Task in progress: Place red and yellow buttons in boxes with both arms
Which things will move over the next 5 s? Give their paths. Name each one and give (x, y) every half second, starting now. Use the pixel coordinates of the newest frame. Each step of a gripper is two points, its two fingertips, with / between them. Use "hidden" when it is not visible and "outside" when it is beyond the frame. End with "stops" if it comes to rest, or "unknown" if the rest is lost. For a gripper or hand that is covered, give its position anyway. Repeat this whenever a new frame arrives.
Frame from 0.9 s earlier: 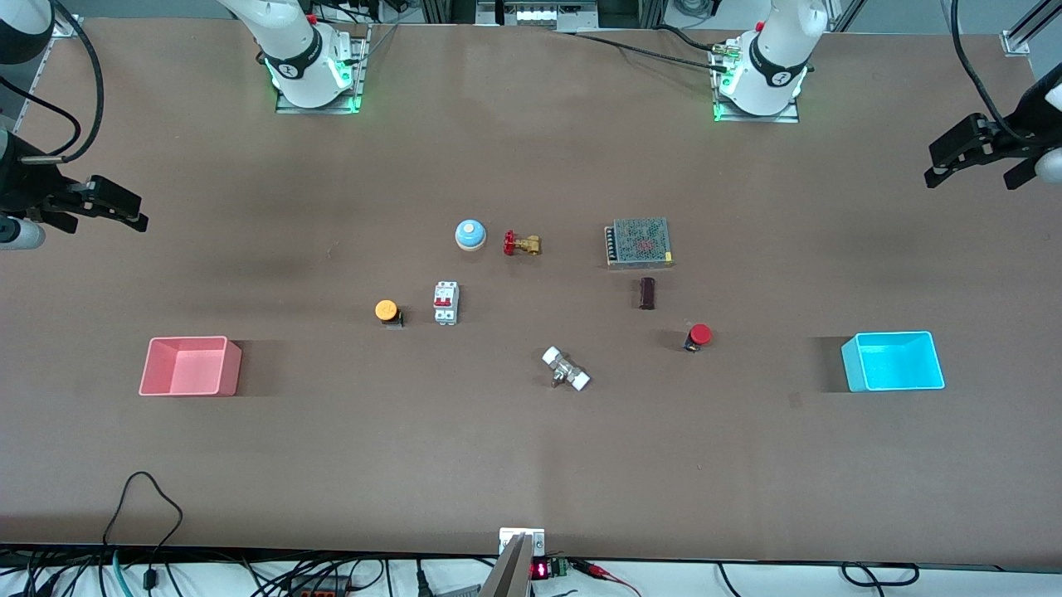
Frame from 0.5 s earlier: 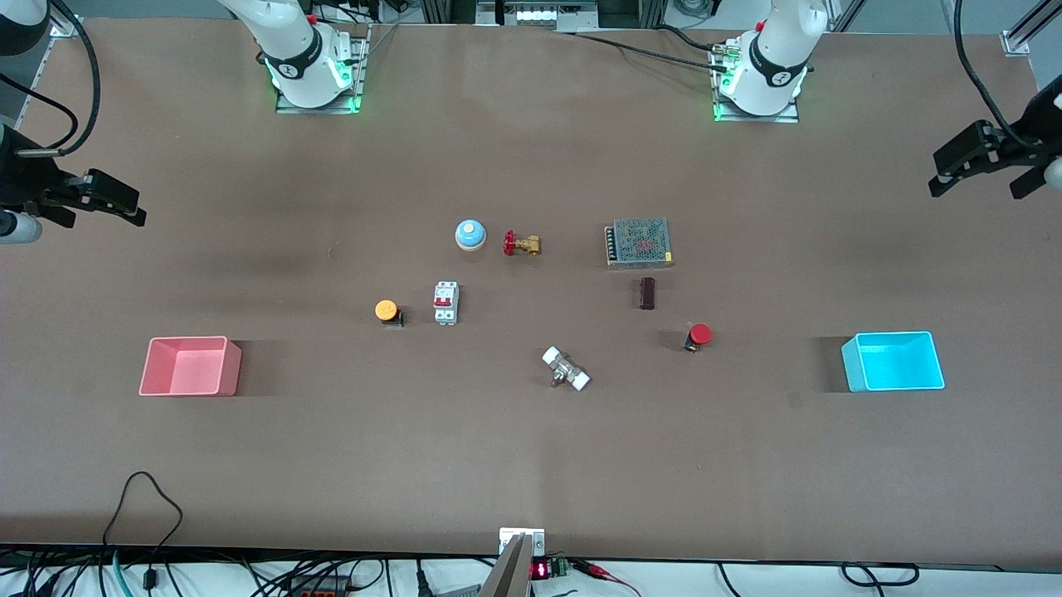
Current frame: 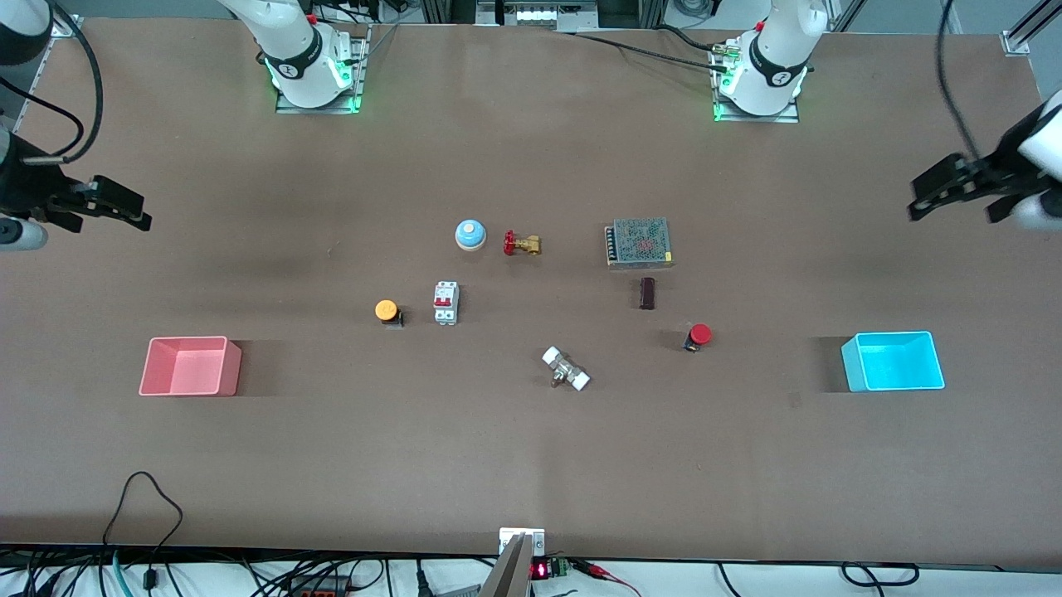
yellow push button: (388, 312) (388, 312) (388, 312) (388, 312) (388, 312) hidden hidden hidden hidden hidden (294, 353)
red push button: (697, 337) (697, 337) (697, 337) (697, 337) (697, 337) (697, 337) (698, 337) (720, 349) (744, 360) (818, 359) (886, 354)
robot's left gripper: (910, 216)/(982, 218) (834, 266)/(898, 267) (756, 311)/(810, 311) (700, 337)/(747, 334) (678, 328)/(722, 326) (679, 333)/(715, 331) (683, 334)/(709, 333) (690, 337)/(709, 336) (731, 358)/(751, 356) (806, 354)/(827, 353) (876, 351)/(897, 351)
robot's right gripper: (84, 228)/(147, 226) (147, 258)/(205, 254) (256, 289)/(310, 280) (308, 306)/(359, 301) (357, 308)/(405, 306) (363, 318)/(409, 316) (367, 317)/(412, 315) (367, 315)/(412, 314) (373, 315)/(407, 313) (380, 319)/(400, 318) (315, 351)/(337, 352)

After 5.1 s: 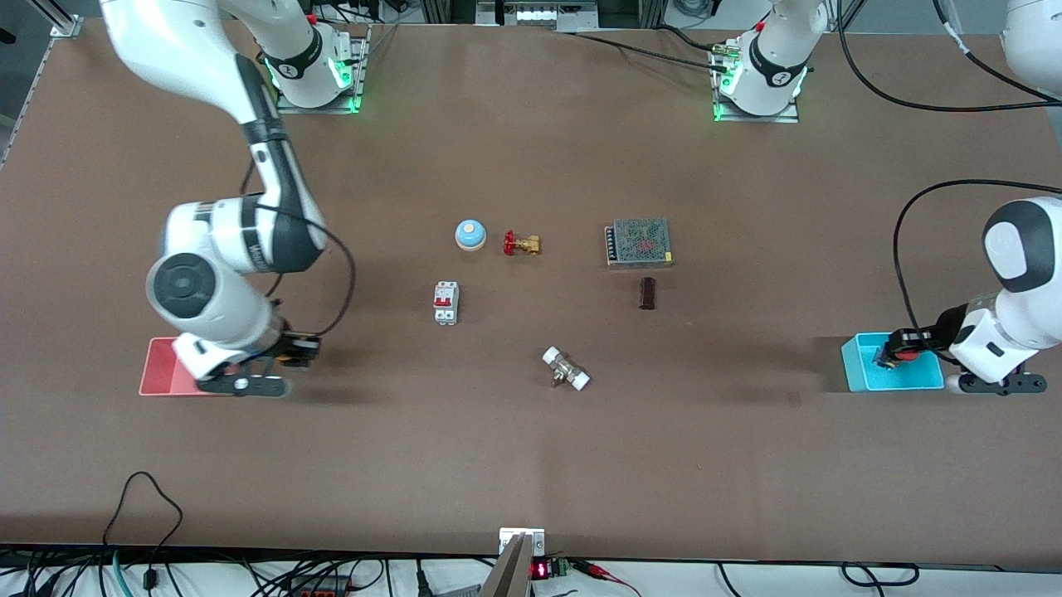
yellow push button: (294, 353) (196, 352) (185, 356) stops
robot's left gripper: (887, 349)/(908, 349) (892, 349)/(912, 350) (876, 358)/(896, 358) (880, 368)/(919, 369) (857, 375)/(904, 376) (826, 348)/(876, 349) (872, 294)/(934, 293) (889, 273)/(955, 272) (898, 257)/(964, 255) (908, 235)/(977, 234) (926, 230)/(995, 228)
robot's right gripper: (285, 354)/(308, 356) (178, 351)/(201, 352) (172, 352)/(195, 352) (173, 360)/(195, 360) (182, 359)/(204, 359) (169, 365)/(210, 366) (134, 353)/(186, 353) (125, 296)/(183, 290) (87, 233)/(151, 232) (70, 222)/(137, 222) (69, 203)/(135, 203)

